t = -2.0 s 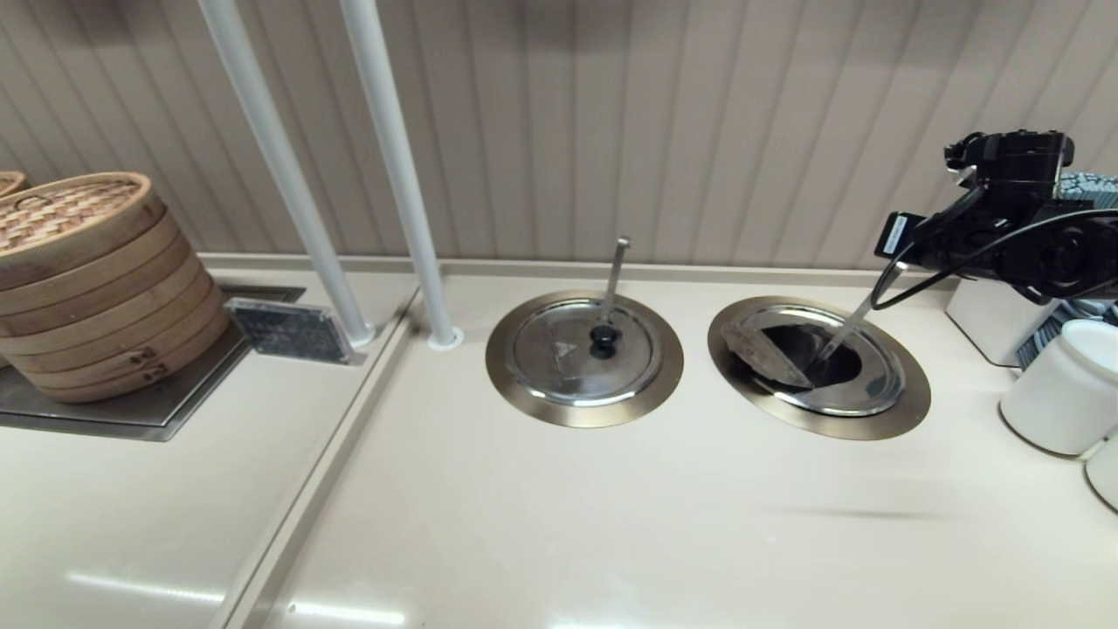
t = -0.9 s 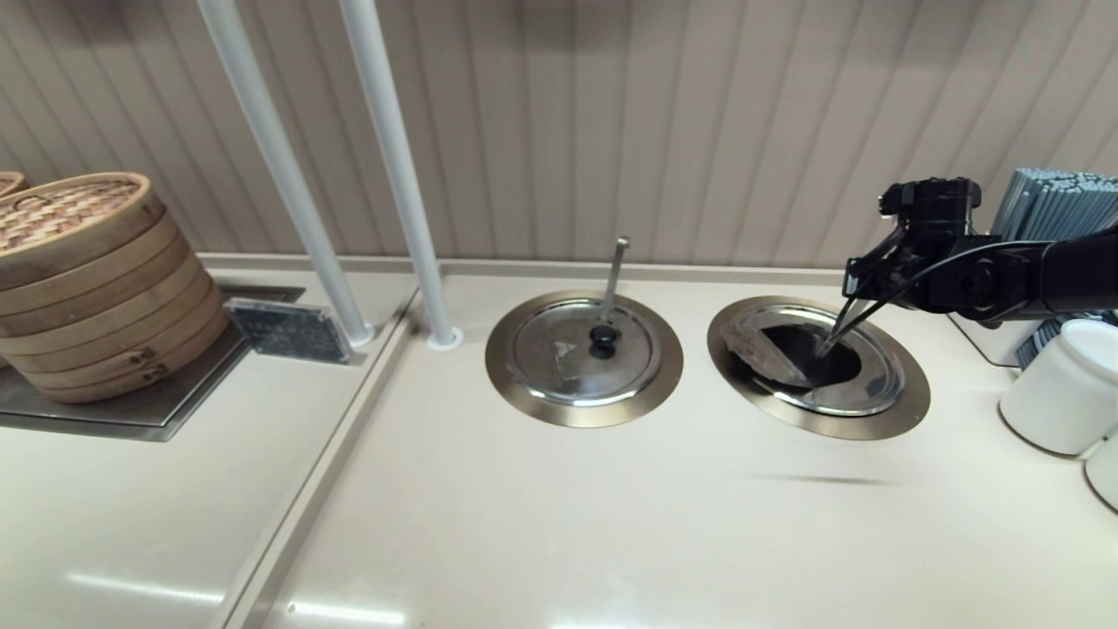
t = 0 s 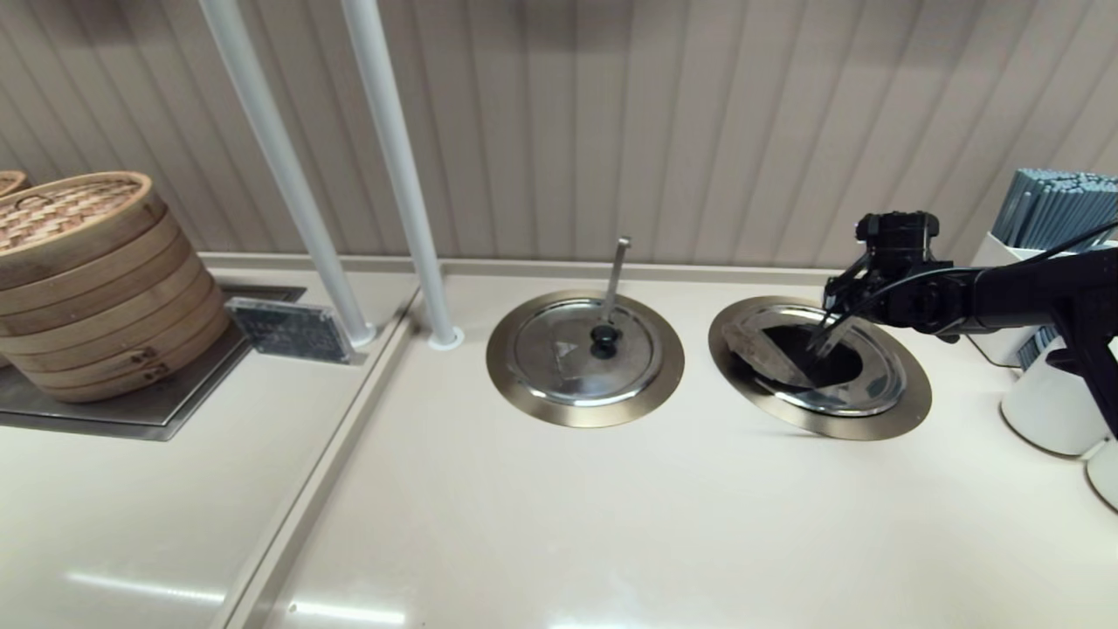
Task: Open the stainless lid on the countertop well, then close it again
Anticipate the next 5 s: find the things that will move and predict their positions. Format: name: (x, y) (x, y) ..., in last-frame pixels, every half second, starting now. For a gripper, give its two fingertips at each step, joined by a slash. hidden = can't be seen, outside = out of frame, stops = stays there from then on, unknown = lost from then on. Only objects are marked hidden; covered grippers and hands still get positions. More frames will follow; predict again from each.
robot's right gripper: (830, 297)/(884, 304) (819, 294)/(871, 305) (816, 298)/(865, 309) (814, 302)/(862, 314) (834, 301)/(844, 303) (839, 290)/(841, 291) (837, 272)/(840, 273) (820, 272)/(823, 272) (837, 266)/(839, 267) (825, 260)/(828, 260) (829, 274)/(831, 274)

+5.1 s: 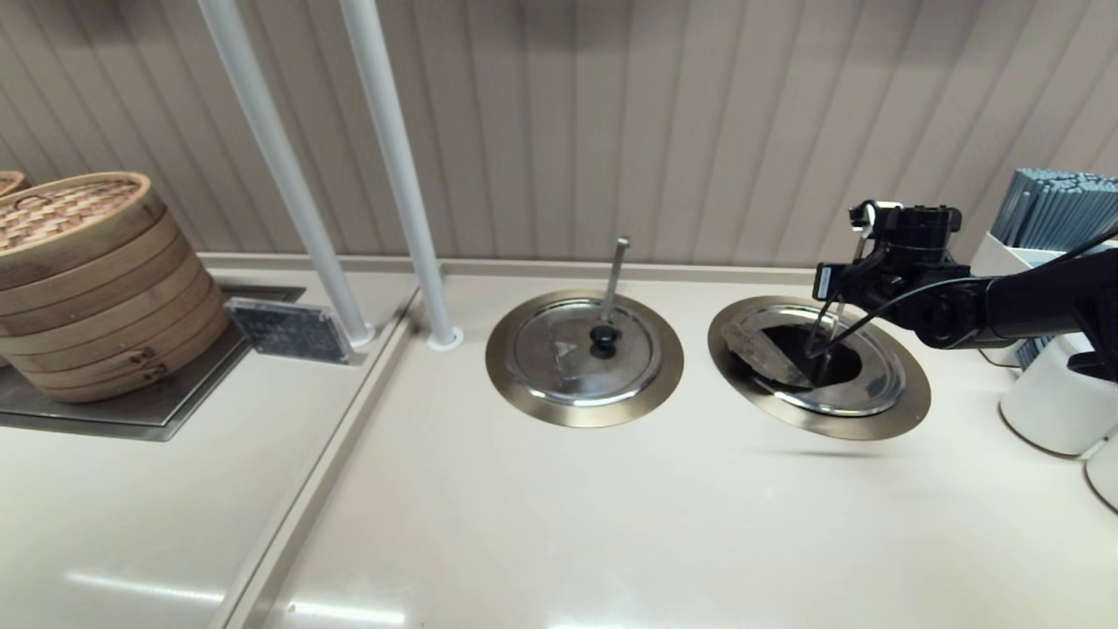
robot's right gripper: (831, 275)/(833, 276) (835, 256)/(837, 256) (828, 270)/(830, 270) (849, 253)/(852, 254) (830, 266)/(832, 267) (855, 256)/(858, 256) (833, 275)/(835, 276) (852, 272)/(854, 272) (840, 287)/(843, 287) (817, 276)/(856, 283) (815, 272)/(872, 281)

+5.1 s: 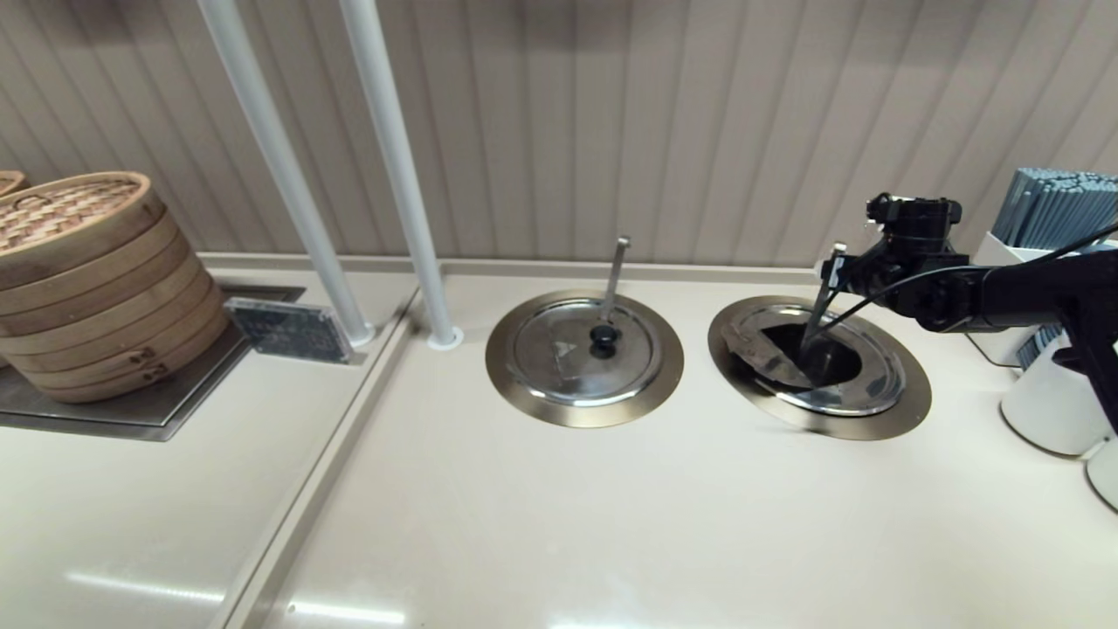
hinged stainless lid with black knob: (770, 351) (770, 351) (770, 351) (770, 351) (770, 351) (770, 351) (771, 350) (776, 344) (785, 342) (802, 348) (816, 356)
robot's right gripper: (819, 268)/(880, 277) (789, 274)/(863, 267) (729, 317)/(802, 285) (718, 368)/(783, 325) (725, 366)/(790, 323) (728, 370)/(791, 329) (735, 362)/(799, 324) (753, 338)/(821, 302) (788, 313)/(862, 281) (832, 296)/(911, 266) (856, 276)/(941, 248)

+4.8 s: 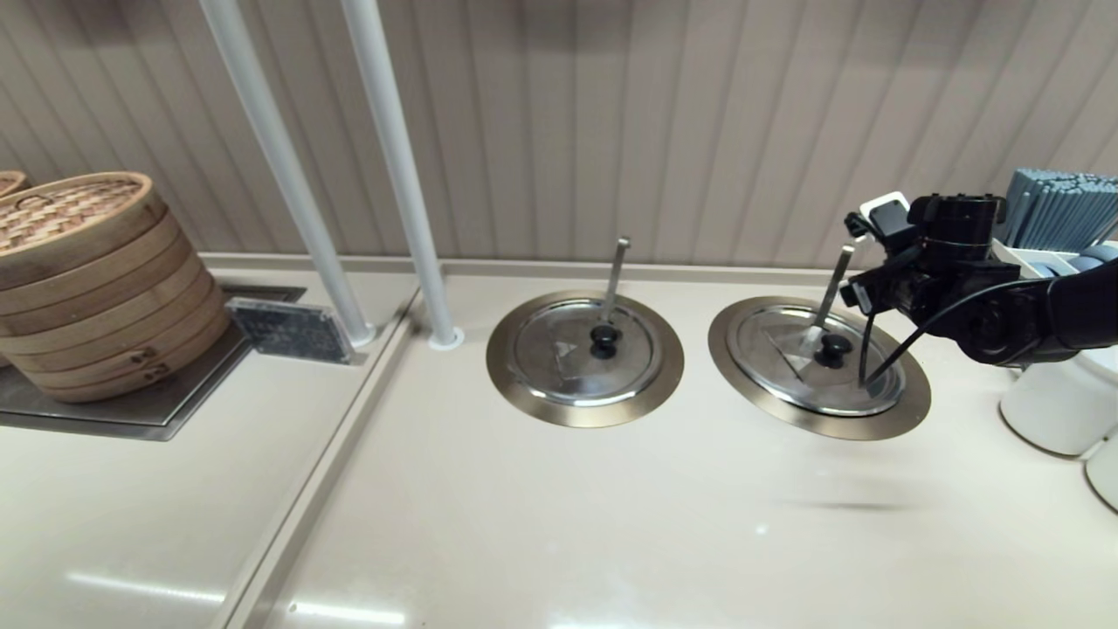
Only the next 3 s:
robot's right gripper: (848, 286)/(931, 256) (849, 270)/(935, 244) (895, 251)/(919, 247) (1093, 302)/(1096, 302) outside outside outside

